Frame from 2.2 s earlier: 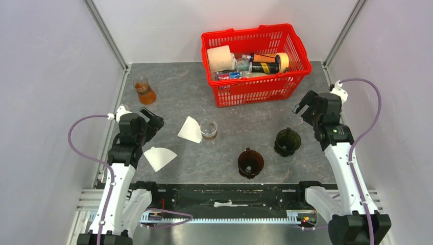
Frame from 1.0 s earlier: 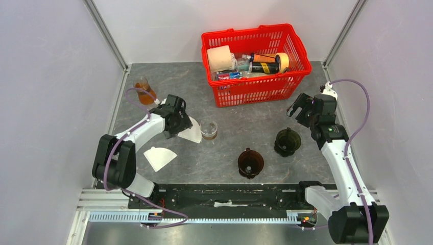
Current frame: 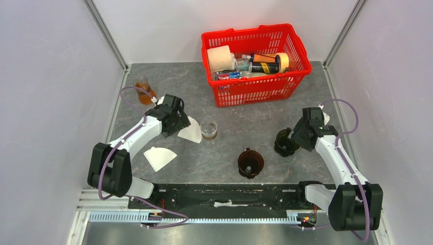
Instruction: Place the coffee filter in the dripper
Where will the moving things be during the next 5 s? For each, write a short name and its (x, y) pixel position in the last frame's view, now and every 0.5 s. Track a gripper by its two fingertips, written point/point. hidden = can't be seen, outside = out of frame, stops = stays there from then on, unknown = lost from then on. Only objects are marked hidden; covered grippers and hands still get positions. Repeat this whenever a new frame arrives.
dark green dripper: (288, 142) (286, 133) (258, 132) (244, 134) (235, 131) (196, 96) (152, 72) (140, 74) (139, 74) (137, 72) (136, 72)
robot's left gripper: (172, 133)/(187, 125) (171, 132)/(185, 124) (193, 121)/(207, 117) (228, 131)/(237, 131) (229, 128)/(229, 128) (188, 89)/(188, 89) (141, 76)/(141, 76) (132, 76)/(132, 76) (133, 78)/(133, 78) (127, 76)/(127, 76) (129, 78)/(129, 78)
robot's right gripper: (292, 139)/(303, 146) (297, 137)/(297, 137) (272, 123)/(272, 123) (247, 133)/(247, 133) (239, 127)/(256, 122) (260, 110)/(281, 109) (267, 114)/(289, 114) stops

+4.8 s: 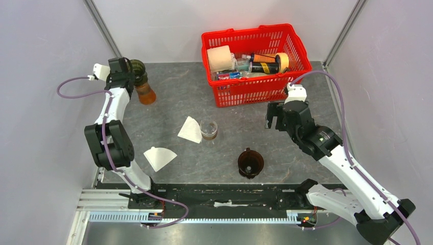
robot's left gripper: (129, 78)/(129, 78) (129, 79)/(130, 77) (130, 80)/(131, 76) (131, 80)/(131, 78) (129, 83)/(131, 73) (131, 91)/(136, 75) (165, 125)/(178, 113) (176, 141)/(189, 135) (180, 135)/(193, 129) (181, 133)/(192, 129) (177, 132)/(189, 127)

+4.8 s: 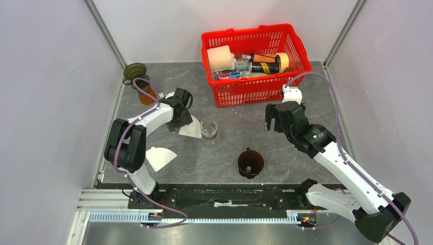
white paper coffee filter: (191, 127) (192, 127) (192, 128) (191, 118) (204, 97) (223, 119) (231, 124) (231, 119) (229, 117) stops
robot's left gripper: (175, 129)/(187, 124) (178, 132)/(191, 128) (182, 131)/(189, 128) (184, 128)/(184, 128) (202, 99)/(202, 99) (224, 126)/(224, 126) (225, 120)/(225, 120) (225, 118)/(225, 118) (223, 115)/(223, 115) stops
robot's right gripper: (268, 119)/(289, 118) (269, 118)/(290, 118) (269, 119)/(291, 119) (270, 119)/(292, 119) (257, 121)/(276, 118) (241, 133)/(254, 126) (238, 137)/(249, 128) (240, 135)/(252, 129) (233, 133)/(238, 132) (231, 130)/(236, 129) (232, 128)/(234, 128)

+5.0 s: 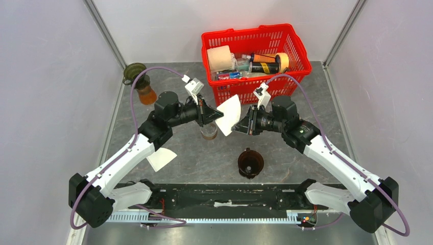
white paper coffee filter: (229, 115) (228, 115) (229, 114) (230, 113) (230, 114) (230, 109) (230, 106) (229, 108) (228, 110) stops
robot's right gripper: (232, 128)/(234, 128) (233, 126)/(234, 126) (231, 125)/(231, 125) (228, 119)/(228, 119) (228, 119)/(228, 119) (227, 117)/(228, 117) (226, 115)/(229, 115) (225, 113)/(230, 114) (228, 114)/(234, 115) (233, 120)/(240, 121) (230, 122)/(238, 123)

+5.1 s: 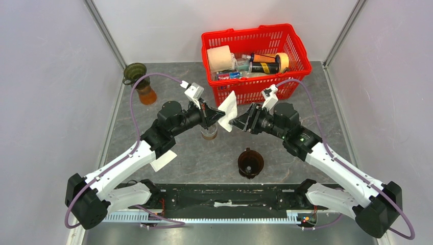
white paper coffee filter: (227, 112) (227, 112) (226, 112) (227, 116) (231, 126) (231, 129) stops
robot's left gripper: (225, 112)/(225, 112) (225, 112)/(225, 112) (224, 114)/(224, 114) (223, 115)/(223, 115) (227, 127)/(227, 127) stops
robot's right gripper: (230, 122)/(237, 123) (229, 120)/(235, 121) (226, 117)/(232, 118) (234, 126)/(240, 126) (239, 144)/(244, 140) (236, 145)/(238, 141) (236, 144)/(236, 144) (236, 147)/(236, 147) (239, 143)/(239, 143) (240, 153)/(245, 140) (236, 147)/(239, 141)

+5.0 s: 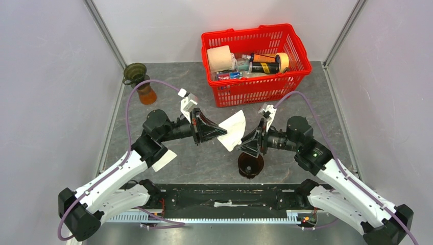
white paper coffee filter: (233, 131) (232, 131) (232, 131) (232, 132) (232, 133) (232, 133) (234, 133) (238, 133) (241, 130) (242, 127) (242, 123)
robot's left gripper: (227, 131)/(227, 131) (226, 131)/(226, 131) (226, 132)/(226, 132) (226, 132)/(226, 132) (226, 133)/(226, 133) (226, 133)/(226, 133) (229, 134)/(229, 134) (234, 134)/(234, 134) (235, 134)/(235, 134) (238, 132)/(238, 132) (239, 130)/(239, 130)
robot's right gripper: (237, 147)/(240, 141) (237, 148)/(240, 140) (238, 150)/(241, 139) (236, 144)/(238, 139) (236, 146)/(238, 142) (237, 146)/(237, 145) (235, 141)/(235, 141) (236, 145)/(236, 145) (237, 142)/(237, 142) (234, 140)/(234, 140) (232, 135)/(232, 135)

